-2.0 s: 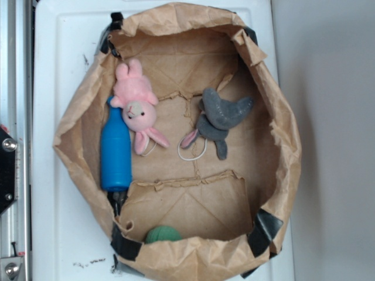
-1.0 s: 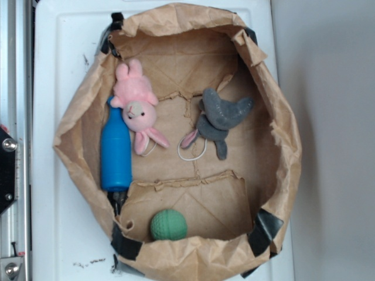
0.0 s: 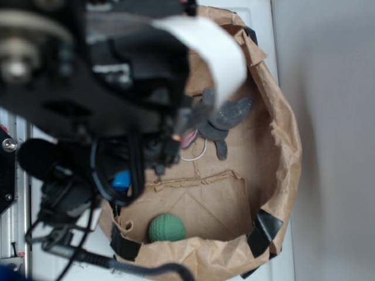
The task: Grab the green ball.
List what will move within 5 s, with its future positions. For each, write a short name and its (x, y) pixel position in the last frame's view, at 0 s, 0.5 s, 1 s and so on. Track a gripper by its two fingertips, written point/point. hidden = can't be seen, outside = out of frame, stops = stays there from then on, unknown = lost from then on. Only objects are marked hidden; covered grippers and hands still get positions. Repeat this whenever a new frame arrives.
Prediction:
green ball: (166, 231) (167, 230) (167, 230) (167, 230) (168, 232) (167, 234) hidden hidden (168, 231) (167, 231) (156, 237)
gray plush bunny: (219, 120) hidden hidden hidden hidden hidden (219, 120) (219, 120) hidden (226, 118) (227, 119)
black robot gripper: (111, 179)/(141, 114) (158, 181)/(192, 126) (182, 167)/(216, 120) (182, 196)/(219, 149) (179, 214)/(220, 164) (162, 221)/(204, 174) (138, 243)/(182, 196) (148, 239)/(192, 192) (171, 217)/(214, 170) (192, 209)/(224, 150) (179, 225)/(208, 167)

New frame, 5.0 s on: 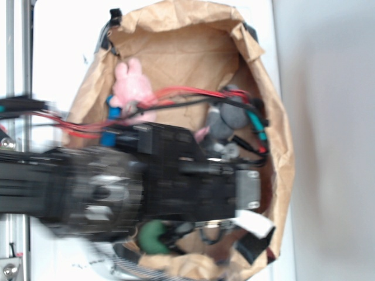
green ball: (156, 237) (170, 240) (183, 243) (188, 249) (193, 249) (200, 243) (197, 241) (201, 235) (212, 241) (210, 239) (208, 252)
black robot gripper: (179, 225)/(208, 167) (182, 233)/(215, 181) (185, 241)/(223, 196) (187, 249)/(229, 210) (185, 252)/(229, 222) (190, 245)/(227, 222) (186, 241)/(221, 220) (173, 213)/(210, 178) (177, 181)/(216, 146) (187, 213)/(226, 176) (196, 255)/(226, 208)

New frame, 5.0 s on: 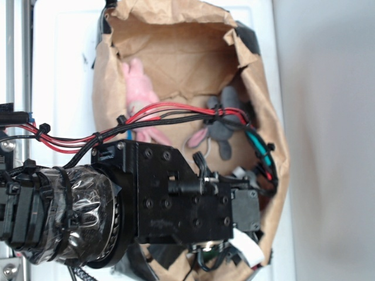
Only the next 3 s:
green ball: (208, 252) (208, 238) (207, 236) (209, 245) (211, 241) (203, 218) (195, 194)
black robot gripper: (196, 255)/(226, 208) (189, 242)/(231, 215) (187, 241)/(231, 218) (189, 251)/(228, 232) (195, 245)/(227, 228) (188, 225)/(218, 205) (180, 205)/(209, 182)

